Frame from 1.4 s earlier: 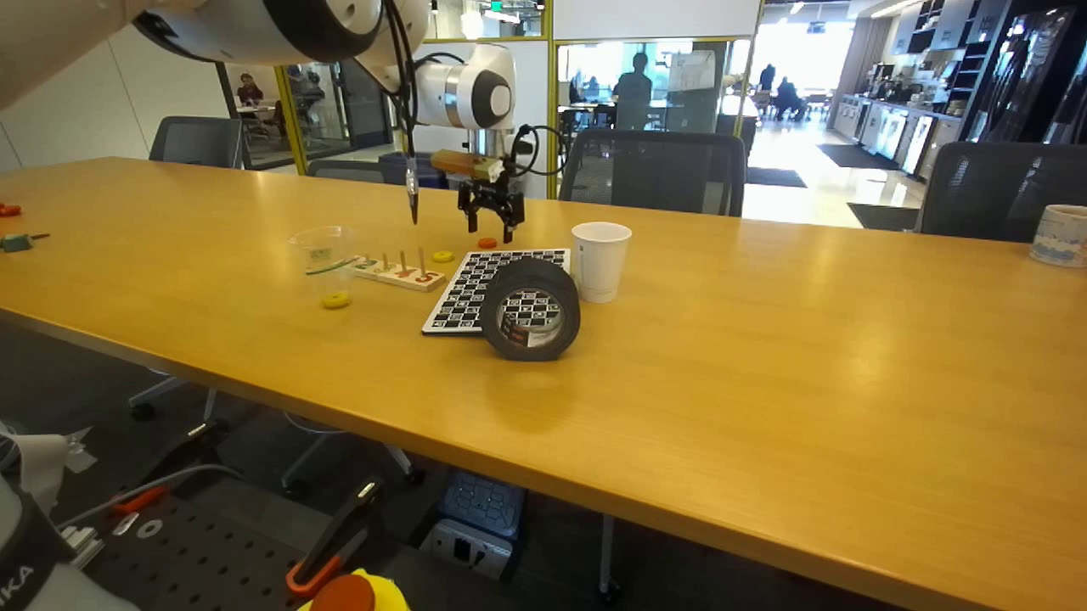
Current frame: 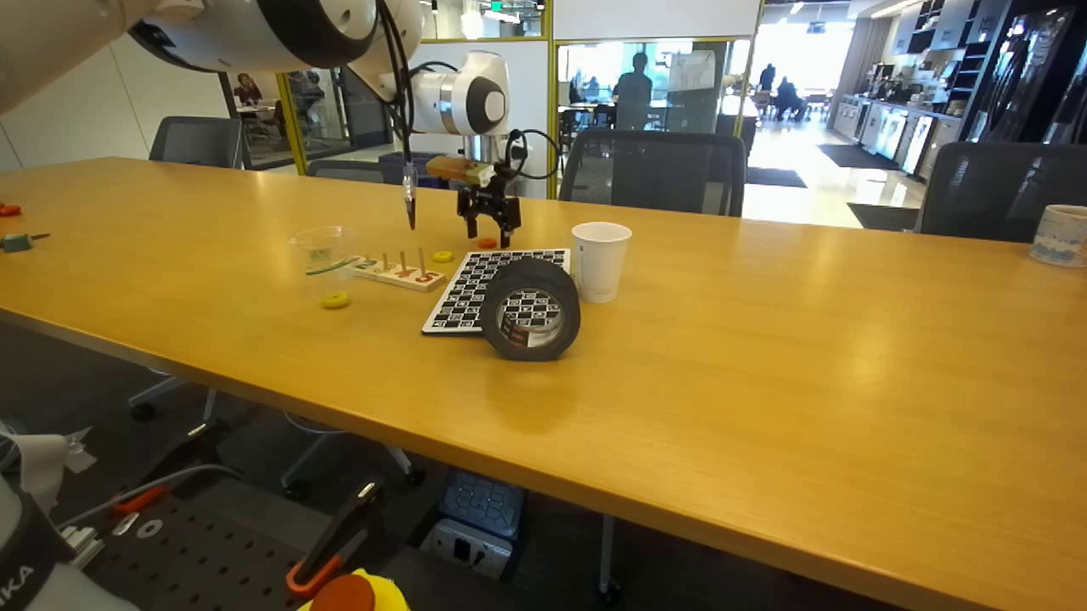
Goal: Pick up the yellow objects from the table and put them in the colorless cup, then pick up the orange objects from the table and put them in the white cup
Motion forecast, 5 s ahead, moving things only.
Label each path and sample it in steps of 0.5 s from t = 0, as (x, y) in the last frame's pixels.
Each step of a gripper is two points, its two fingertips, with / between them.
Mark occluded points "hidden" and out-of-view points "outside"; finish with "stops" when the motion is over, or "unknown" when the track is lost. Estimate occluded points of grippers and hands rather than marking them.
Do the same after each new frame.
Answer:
orange ring: (487, 243) (492, 239) (496, 235) (507, 226) (544, 201) (558, 207) (561, 217) (567, 221) (577, 223) (584, 224) (588, 224)
gripper: (505, 248)/(475, 239) (505, 248)/(478, 240) (501, 247)/(487, 244) (515, 229)/(503, 225) (556, 203)/(544, 200) (571, 210)/(561, 207) (570, 224)/(562, 219) (578, 224)/(572, 219) (589, 227)/(583, 221) (595, 230)/(589, 223) (599, 229)/(592, 221)

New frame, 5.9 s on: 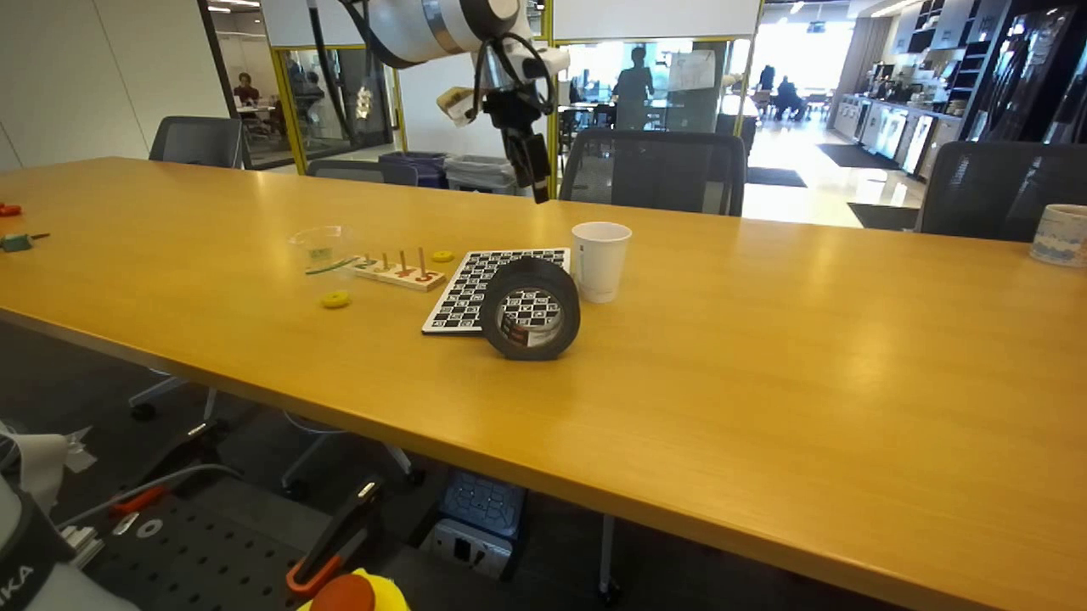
gripper: (544, 202)/(526, 189) (468, 210)/(443, 196) (447, 234)/(421, 221) (442, 245)/(418, 231) (450, 257)/(428, 243) (455, 260)/(435, 246) (453, 261)/(434, 248) (450, 262)/(431, 249) (449, 264)/(431, 251) (449, 262)/(439, 255) (450, 254)/(442, 248)

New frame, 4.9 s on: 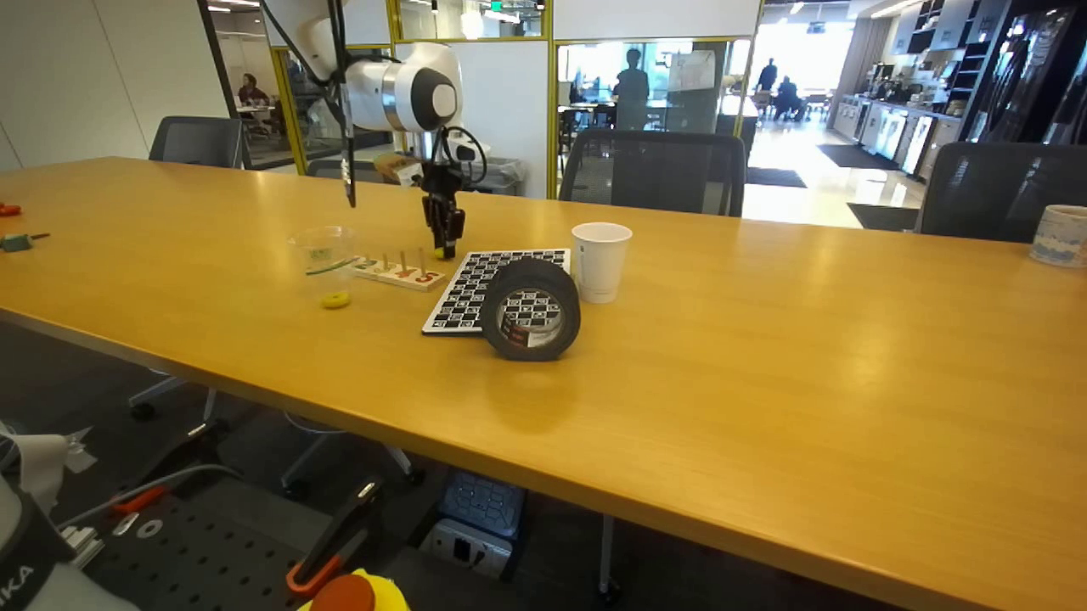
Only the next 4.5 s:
yellow ring: (445, 253) (426, 215) (371, 213) (315, 214) (316, 221) (319, 229) (338, 291) stops
gripper: (450, 258)/(442, 252) (433, 218)/(424, 214) (370, 203)/(360, 199) (321, 217)/(311, 213) (325, 224)/(316, 220) (329, 231)/(319, 227) (332, 227)/(314, 218) (327, 156)/(299, 157) (273, 54)/(215, 72) (232, 35)/(153, 47)

